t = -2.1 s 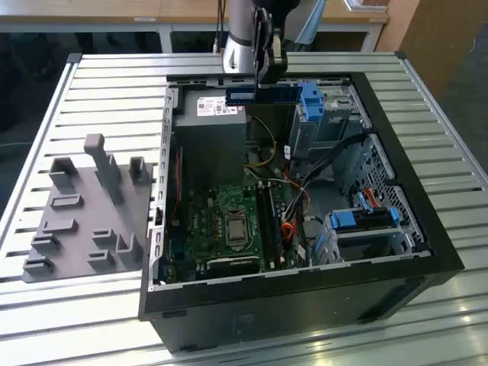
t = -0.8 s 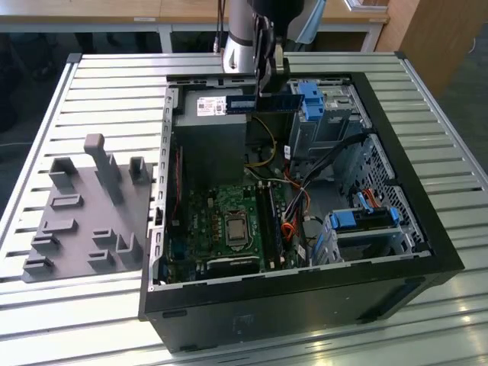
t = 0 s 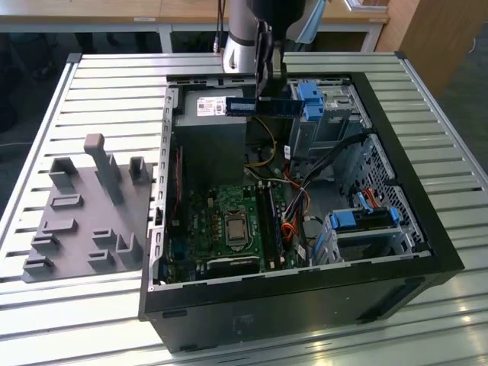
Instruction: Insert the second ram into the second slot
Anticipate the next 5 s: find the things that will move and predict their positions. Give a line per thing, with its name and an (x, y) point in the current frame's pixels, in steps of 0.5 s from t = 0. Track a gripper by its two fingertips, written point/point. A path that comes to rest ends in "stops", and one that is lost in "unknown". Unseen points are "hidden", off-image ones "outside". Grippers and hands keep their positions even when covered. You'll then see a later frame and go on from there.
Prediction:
blue RAM stick: (265, 108) (265, 108) (265, 109) (265, 111) (266, 113) (266, 113) (265, 114) (265, 115) (265, 116) (265, 118) (266, 120)

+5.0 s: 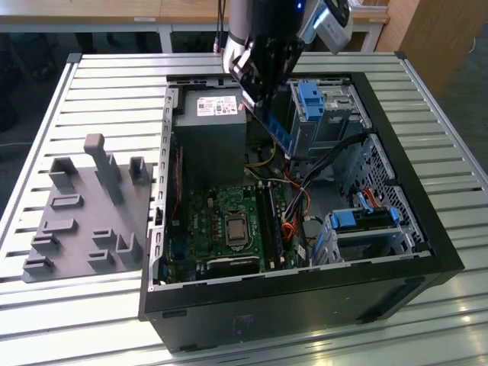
blue RAM stick: (266, 120) (266, 123) (266, 125) (265, 127) (265, 128) (265, 130) (266, 133) (266, 137) (266, 142) (266, 147) (267, 154)
gripper: (260, 141)/(258, 142) (261, 142)/(259, 143) (261, 143)/(259, 143) (261, 144)/(259, 144) (261, 144)/(259, 145) (262, 146)/(259, 146) (262, 148)/(259, 148) (262, 152)/(260, 152) (263, 155)/(260, 155) (263, 159)/(260, 159) (263, 165)/(260, 165)

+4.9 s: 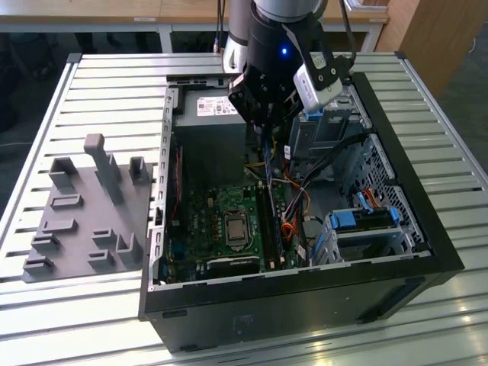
blue RAM stick: (267, 153) (267, 159) (267, 165) (268, 172) (268, 174) (268, 177) (268, 180) (269, 184) (269, 189) (269, 194) (269, 199)
gripper: (263, 164)/(261, 164) (263, 170)/(260, 170) (262, 174)/(260, 174) (263, 179)/(260, 179) (263, 184)/(260, 184) (263, 186)/(261, 186) (263, 186)/(261, 186) (263, 190)/(261, 190) (264, 194)/(261, 194) (263, 198)/(261, 198) (262, 201)/(260, 201)

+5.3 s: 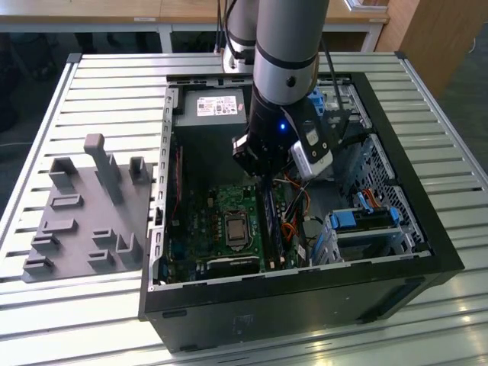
blue RAM stick: (269, 201) (269, 205) (269, 208) (269, 210) (269, 212) (269, 215) (269, 216) (270, 218) stops
gripper: (262, 204)/(260, 204) (263, 209)/(260, 209) (264, 212)/(262, 212) (264, 214)/(262, 214) (264, 218)/(262, 218) (264, 221)/(262, 221) (264, 221)/(262, 221) (264, 222)/(262, 222) (264, 224)/(262, 224) stops

